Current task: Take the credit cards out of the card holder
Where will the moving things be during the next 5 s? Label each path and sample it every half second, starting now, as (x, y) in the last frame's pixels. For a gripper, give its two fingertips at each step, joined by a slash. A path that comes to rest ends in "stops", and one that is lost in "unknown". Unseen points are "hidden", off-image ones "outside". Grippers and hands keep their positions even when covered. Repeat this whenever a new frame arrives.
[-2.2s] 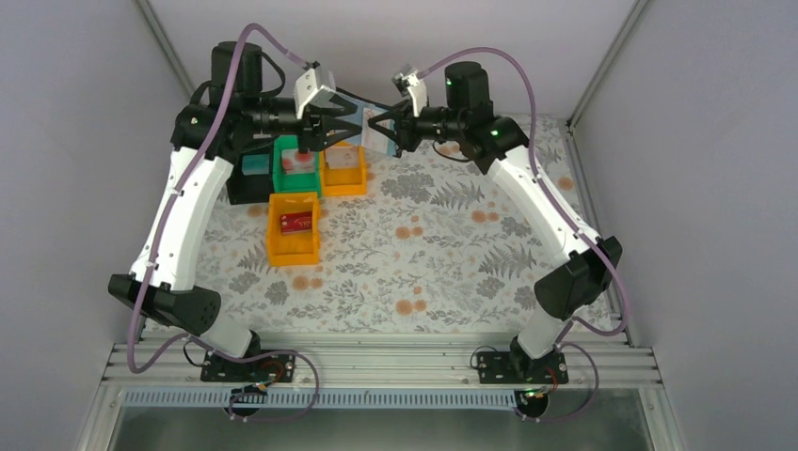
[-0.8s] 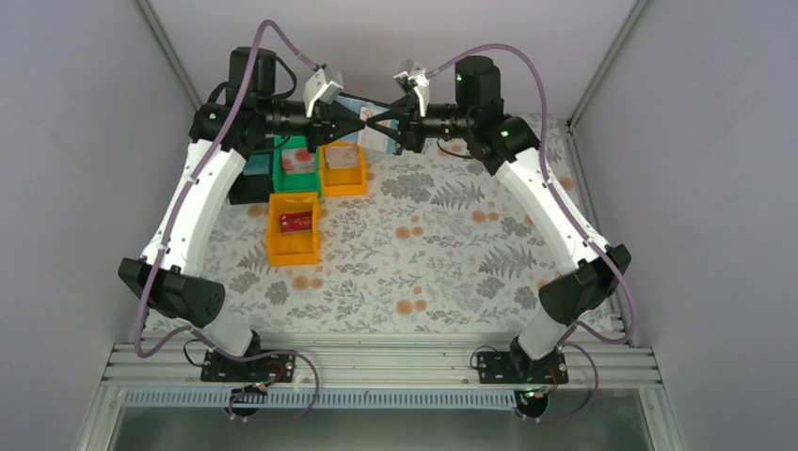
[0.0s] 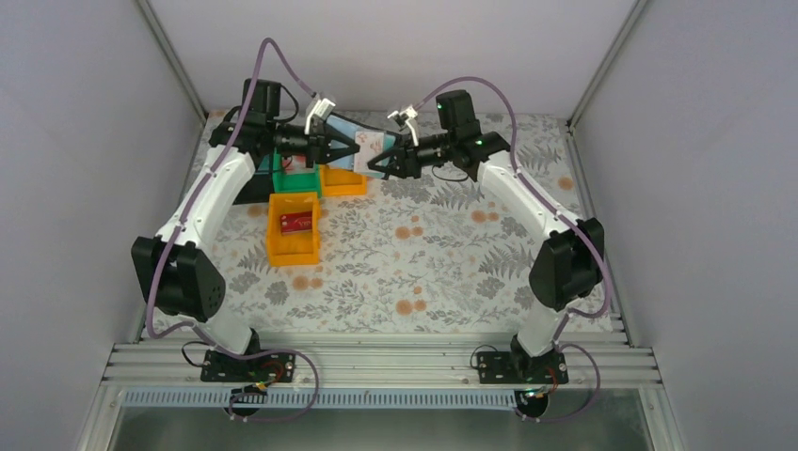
black card holder with blue sleeves: (360, 146) (357, 152) (357, 153) (356, 152) (354, 152) (354, 150) (374, 146) (407, 138) (405, 155) (404, 196) (401, 230)
white card with pink pattern: (369, 152) (364, 157) (363, 158) (362, 157) (357, 158) (358, 157) (340, 151) (302, 145) (307, 159) (341, 167) (354, 177)
robot's left gripper: (358, 146)/(358, 146) (350, 151)/(350, 151) (351, 153)/(351, 156) (346, 153)/(346, 153) (342, 156)/(342, 156) (347, 153)/(348, 161) (336, 150)/(336, 150) (294, 143)/(294, 143) (297, 147)/(297, 147) (334, 168)/(334, 168) (347, 177)/(347, 177)
robot's right gripper: (368, 164)/(370, 159) (371, 162)/(371, 161) (372, 164)/(372, 163) (375, 162)/(376, 160) (378, 163)/(378, 162) (378, 162)/(378, 161) (382, 158)/(382, 157) (418, 150)/(419, 149) (422, 151)/(423, 150) (416, 222)/(417, 223) (417, 244)/(433, 250)

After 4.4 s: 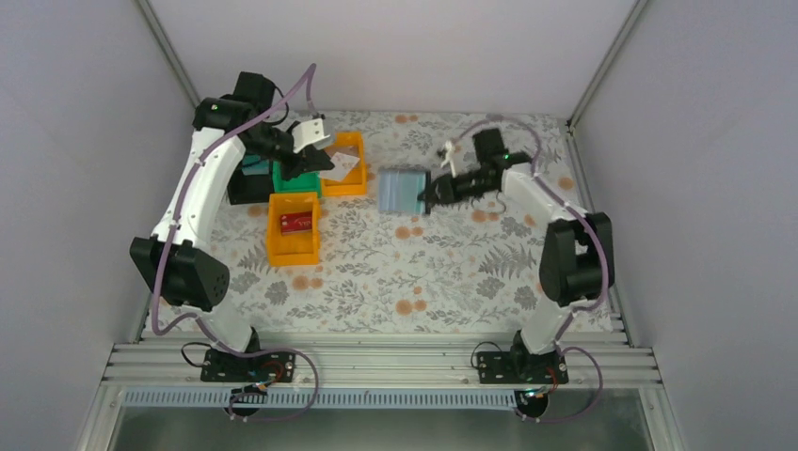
black card holder with blue sleeves: (404, 192) (401, 226) (399, 253) stops
white card with pink pattern: (339, 166) (352, 176) (363, 184) (364, 182) (367, 181) (400, 126) (413, 96) (413, 91) (406, 96) (369, 129) (343, 157)
robot's left gripper: (331, 164)/(331, 164) (346, 176)/(346, 177) (354, 181)/(354, 181) (357, 181)/(357, 181) (357, 170)/(357, 184) (353, 88)/(368, 139) (381, 72)/(395, 116) (401, 68)/(411, 106) (405, 88)/(406, 88) (373, 99)/(373, 99) (341, 143)/(341, 143)
robot's right gripper: (419, 198)/(419, 198) (415, 250)/(425, 255) (396, 162)/(422, 143) (362, 176)/(371, 156) (368, 171)/(368, 171) (409, 117)/(410, 118) (429, 89)/(429, 90) (427, 82)/(427, 83) (421, 80)/(421, 81) (425, 69)/(439, 101) (459, 87)/(480, 114)

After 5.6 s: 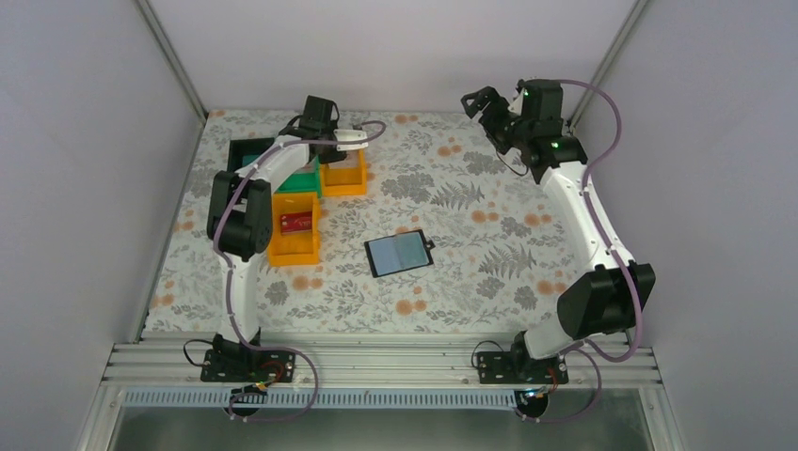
robot's left gripper: (342, 141)/(342, 141) (341, 138)/(341, 141) (342, 140)/(344, 153) (339, 125)/(345, 155) (343, 97)/(356, 132) (358, 215)/(360, 240) (361, 246)/(363, 267) (369, 252)/(371, 272) (370, 249)/(372, 269) (363, 229)/(370, 251) (362, 229)/(375, 252)
robot's right gripper: (466, 96)/(488, 124) (469, 97)/(490, 125) (471, 99)/(492, 127) (470, 104)/(492, 130) (448, 135)/(469, 149) (404, 238)/(413, 238) (408, 239)/(421, 240) (404, 242)/(414, 243) (403, 239)/(416, 240) (421, 240)/(443, 242) (429, 246)/(430, 246)

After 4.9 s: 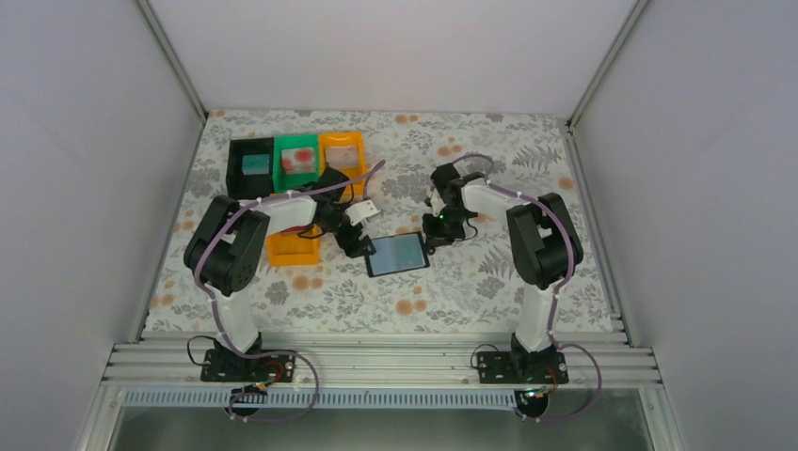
black card holder with blue sleeves: (398, 254) (392, 242) (392, 232) (395, 230) (404, 237) (404, 237) (402, 236) (399, 236) (402, 235) (413, 200) (406, 151)
white card with pink pattern: hidden hidden hidden hidden (393, 234) (393, 234) (391, 234) (388, 235) (390, 235) (400, 201) (404, 154)
robot's left gripper: (362, 228)/(375, 251) (361, 210)/(374, 231) (368, 182)/(372, 210) (363, 206)/(370, 226) (367, 213)/(379, 230) (368, 214)/(378, 224) (375, 220)/(383, 228) (378, 220)/(384, 227) (379, 222)/(385, 228) (370, 186)/(381, 200) (357, 121)/(364, 156)
robot's right gripper: (428, 245)/(430, 246) (421, 236)/(422, 236) (411, 214)/(411, 214) (425, 231)/(426, 231) (438, 223)/(455, 226) (404, 217)/(412, 220) (401, 236)/(406, 238) (394, 232)/(394, 232) (391, 224)/(394, 226) (399, 204)/(399, 204) (404, 139)/(404, 138)

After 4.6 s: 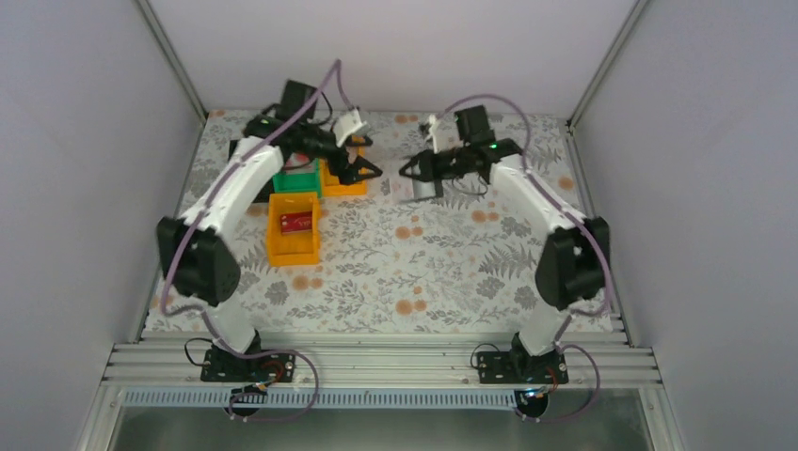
black card holder with blue sleeves: (416, 187) (402, 137) (402, 134) (403, 135) (403, 136) (402, 138) (401, 141) (401, 142) (399, 147) (404, 203) (410, 250)
white card with pink pattern: (403, 188) (404, 141) (402, 139) (398, 142) (397, 143) (400, 142) (409, 143) (411, 145) (455, 133) (454, 123) (430, 141)
robot's left gripper: (371, 144)/(381, 172) (364, 128)/(367, 162) (392, 142)/(388, 168) (394, 153)/(394, 155) (391, 154)/(391, 156) (392, 153)/(391, 158) (391, 157)/(391, 159) (391, 158)/(391, 160) (384, 158)/(384, 159) (395, 225)/(395, 226) (389, 241)/(393, 248)
robot's right gripper: (401, 172)/(401, 172) (404, 134)/(404, 134) (404, 131)/(404, 131) (400, 144)/(401, 135) (412, 149)/(412, 146) (416, 144)/(416, 144) (424, 145)/(424, 145) (414, 149)/(415, 148) (461, 138)/(461, 138) (464, 126)/(464, 125) (441, 144)/(441, 143)

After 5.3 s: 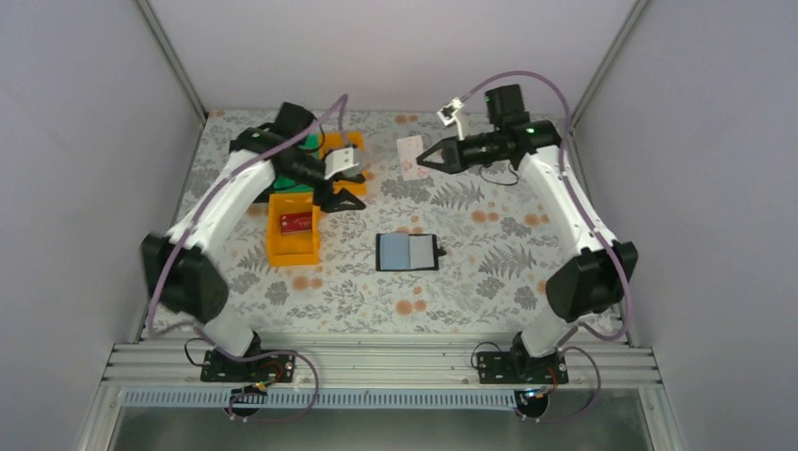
white card with pink pattern: (411, 157) (389, 168) (367, 180) (362, 174) (344, 158) stops
robot's left gripper: (364, 181)/(364, 206) (356, 172)/(351, 206) (357, 167)/(354, 183) (358, 173)/(358, 173) (327, 152)/(327, 152) (339, 136)/(339, 136) (336, 146)/(336, 146) (335, 142)/(336, 145) (339, 126)/(345, 155) (339, 93)/(357, 125) (220, 134)/(260, 135)
robot's right gripper: (419, 160)/(419, 160) (383, 176)/(383, 176) (366, 187)/(366, 187) (372, 174)/(380, 176) (427, 150)/(451, 159) (438, 150)/(462, 160) (440, 149)/(465, 160) (442, 150)/(467, 160) (442, 149)/(466, 160) (462, 142)/(487, 153) (540, 164)/(575, 177)

